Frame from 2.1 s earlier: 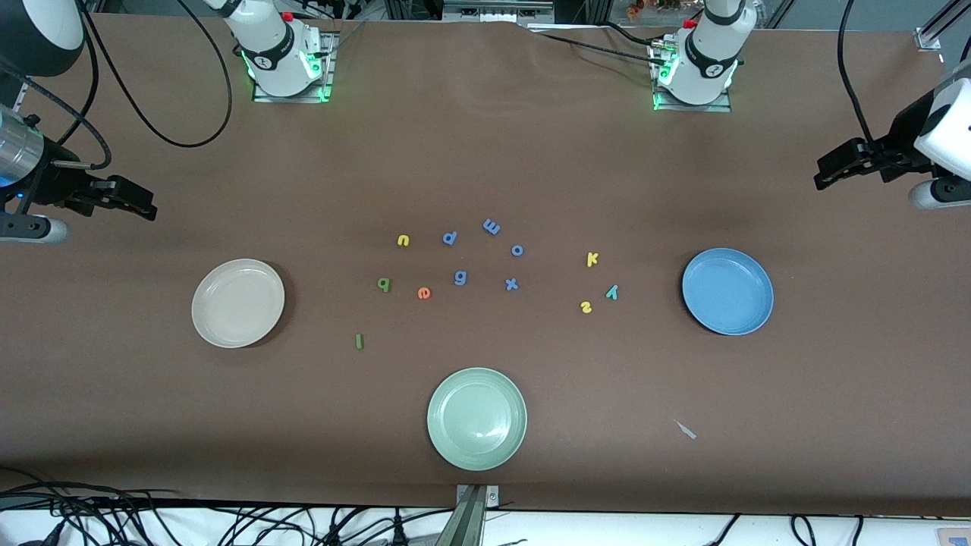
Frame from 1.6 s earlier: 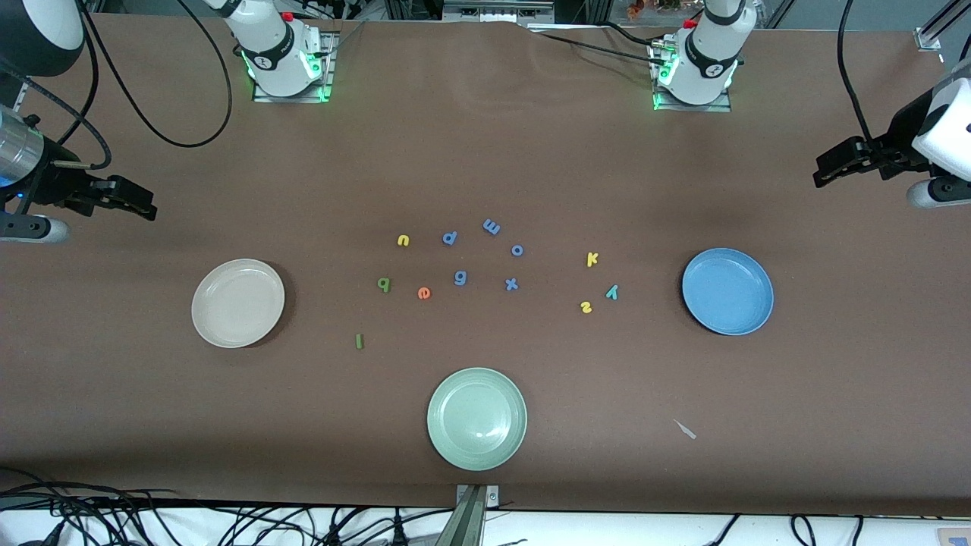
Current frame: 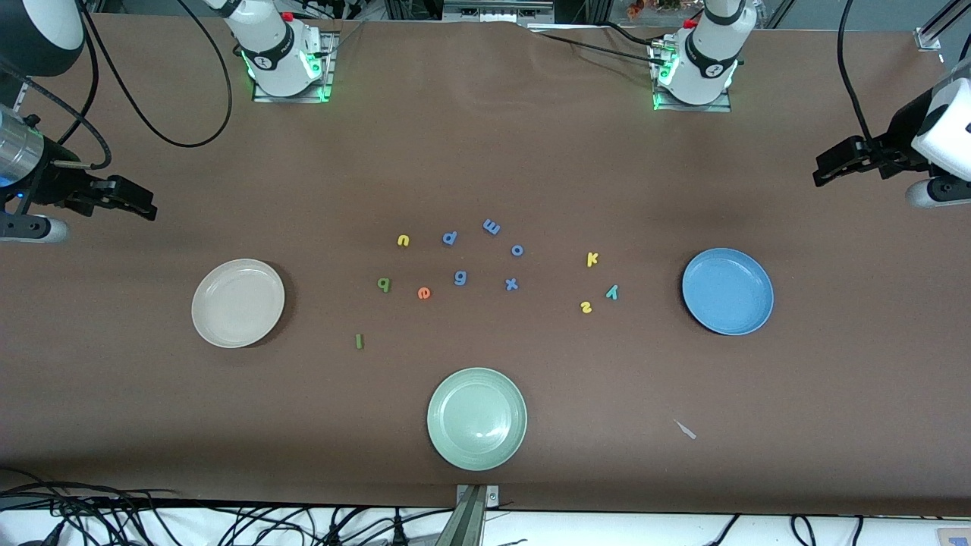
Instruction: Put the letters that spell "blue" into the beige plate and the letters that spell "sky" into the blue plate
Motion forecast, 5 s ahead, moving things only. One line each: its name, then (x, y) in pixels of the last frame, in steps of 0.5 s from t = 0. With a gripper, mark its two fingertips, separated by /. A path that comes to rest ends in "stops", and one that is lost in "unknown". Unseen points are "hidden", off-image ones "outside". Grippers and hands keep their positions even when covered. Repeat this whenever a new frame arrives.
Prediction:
robot's left gripper: (818, 179)/(877, 173) (817, 179)/(877, 173) (817, 179)/(877, 173) (817, 179)/(877, 173) (817, 179)/(877, 173) (817, 179)/(877, 173) (817, 179)/(877, 173) (813, 178)/(874, 173) (804, 175)/(864, 171) (800, 165)/(860, 160) (802, 160)/(863, 155)
robot's right gripper: (95, 212)/(152, 215) (95, 212)/(152, 215) (95, 212)/(152, 215) (95, 212)/(152, 215) (95, 212)/(152, 215) (95, 212)/(152, 215) (95, 212)/(152, 215) (99, 213)/(156, 216) (183, 243)/(235, 239) (276, 300)/(321, 292) (323, 314)/(363, 307)

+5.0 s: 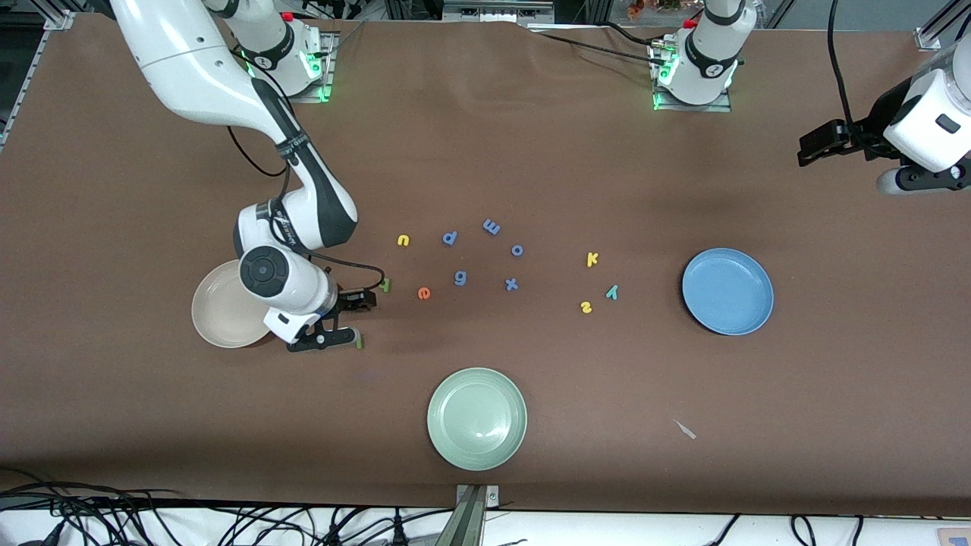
green letter l: (360, 341) (360, 341) hidden hidden hidden hidden hidden hidden hidden (246, 305) (246, 305)
robot's left gripper: (802, 159)/(863, 154) (797, 160)/(857, 156) (782, 164)/(841, 162) (710, 208)/(763, 211) (645, 229)/(690, 232) (616, 229)/(658, 233) (593, 240)/(633, 245) (575, 255)/(613, 261) (574, 247)/(609, 254) (576, 254)/(605, 258) (585, 259)/(594, 261)
robot's right gripper: (326, 314)/(366, 307) (335, 333)/(375, 326) (346, 338)/(373, 334) (357, 339)/(361, 339) (327, 340)/(331, 340) (262, 311)/(266, 310) (238, 298)/(246, 298) (248, 299)/(286, 299) (325, 291)/(366, 300) (352, 284)/(389, 295) (362, 273)/(397, 283)

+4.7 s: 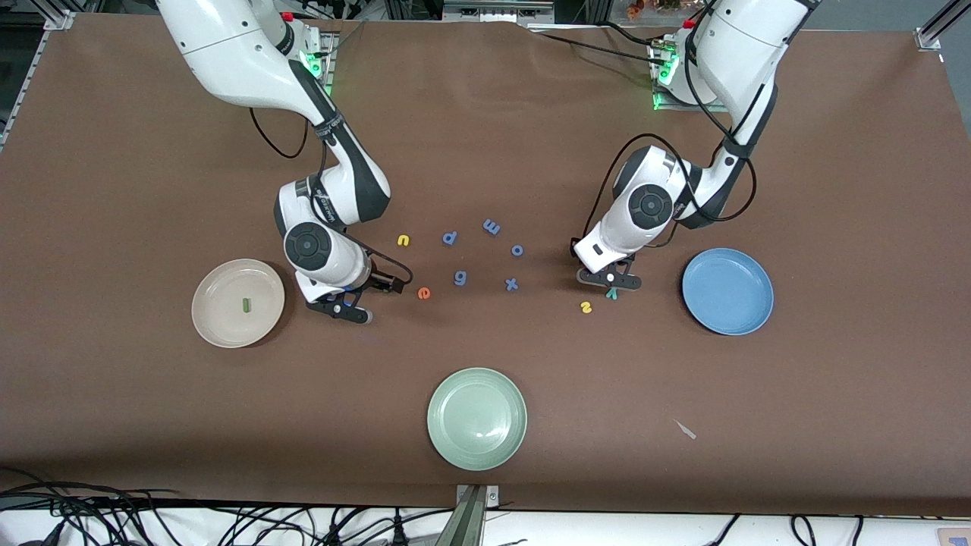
green letter b: hidden hidden (381, 287) (353, 292) (271, 283) (242, 278) hidden hidden hidden (244, 279) (244, 279)
robot's left gripper: (580, 257)/(600, 260) (593, 260)/(603, 262) (666, 268)/(676, 271) (708, 279)/(721, 285) (674, 281)/(703, 293) (596, 289)/(625, 299) (598, 295)/(625, 304) (603, 294)/(621, 300) (604, 293)/(615, 297) (678, 306)/(690, 310) (710, 296)/(726, 304)
robot's right gripper: (356, 277)/(393, 288) (365, 273)/(396, 282) (377, 278)/(387, 280) (352, 284)/(362, 285) (255, 279)/(266, 279) (224, 270)/(248, 267) (272, 263)/(312, 263) (331, 249)/(370, 255) (372, 234)/(409, 242) (378, 230)/(414, 237) (386, 236)/(414, 242)

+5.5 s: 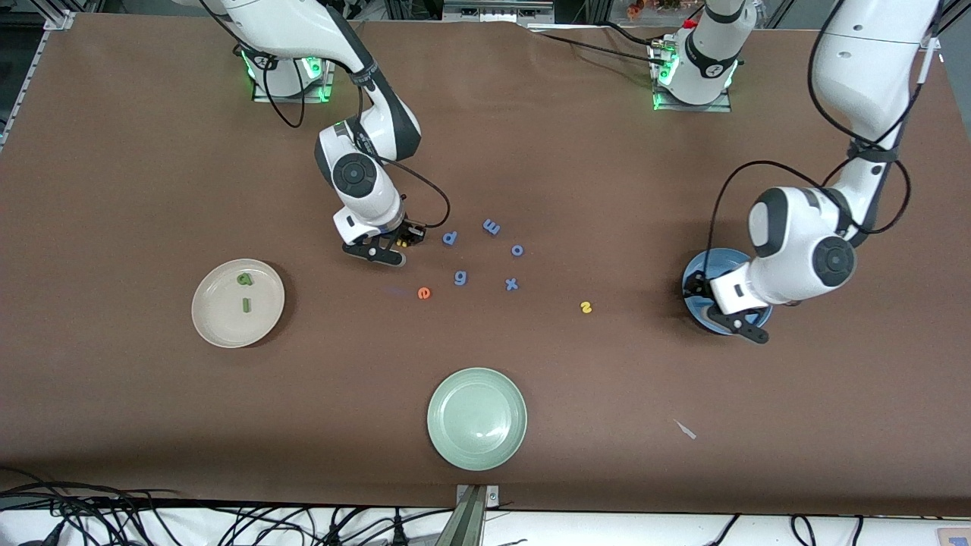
yellow letter u: (404, 240) hidden hidden hidden hidden (253, 287) stops
yellow letter s: (586, 306) (586, 306) hidden hidden hidden hidden hidden hidden (728, 279) stops
robot's left gripper: (685, 293)/(710, 306) (583, 283)/(609, 293) (573, 292)/(599, 301) (573, 300)/(596, 307) (575, 302)/(588, 307) (580, 306)/(589, 309) (691, 293)/(700, 297) (739, 272)/(749, 277) (740, 266)/(776, 283) (772, 239)/(820, 259) (796, 157)/(854, 175)
robot's right gripper: (398, 239)/(408, 242) (339, 246)/(350, 248) (260, 268)/(271, 268) (235, 289)/(264, 287) (290, 291)/(332, 289) (353, 281)/(394, 279) (390, 282)/(429, 280) (400, 290)/(439, 288) (412, 291)/(433, 290) (419, 294)/(430, 293) (358, 292)/(370, 290)

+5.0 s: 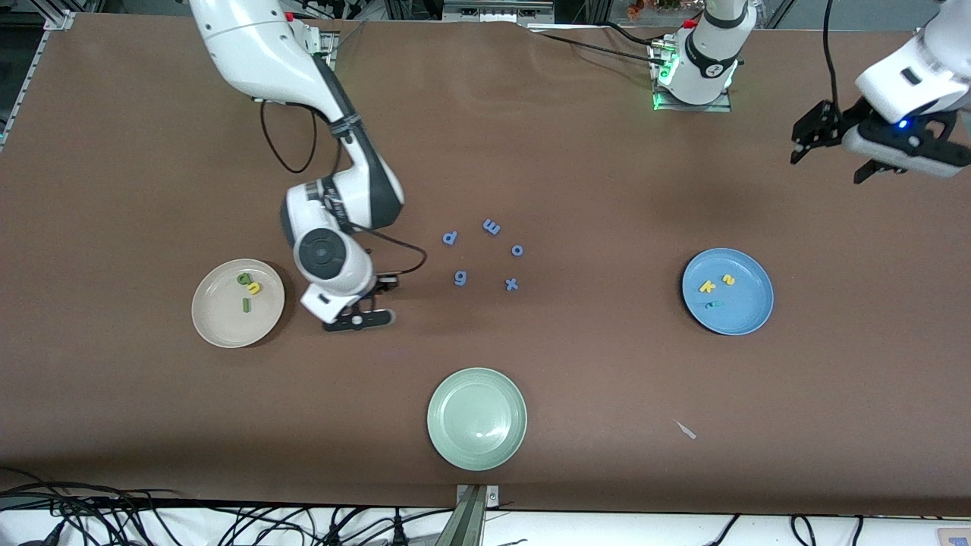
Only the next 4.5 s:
orange letter e: hidden (285, 293) (253, 297) (253, 303) hidden (253, 305) stops
robot's left gripper: (795, 160)/(853, 178) (810, 148)/(871, 160) (804, 174)/(863, 178) stops
robot's right gripper: (363, 292)/(375, 290) (273, 289)/(285, 286) (235, 292)/(254, 286) (235, 292)/(279, 282) (245, 275)/(291, 267) (197, 243)/(250, 236) (134, 196)/(193, 190) (91, 192)/(152, 190) (84, 192)/(146, 191) (85, 195)/(145, 194)

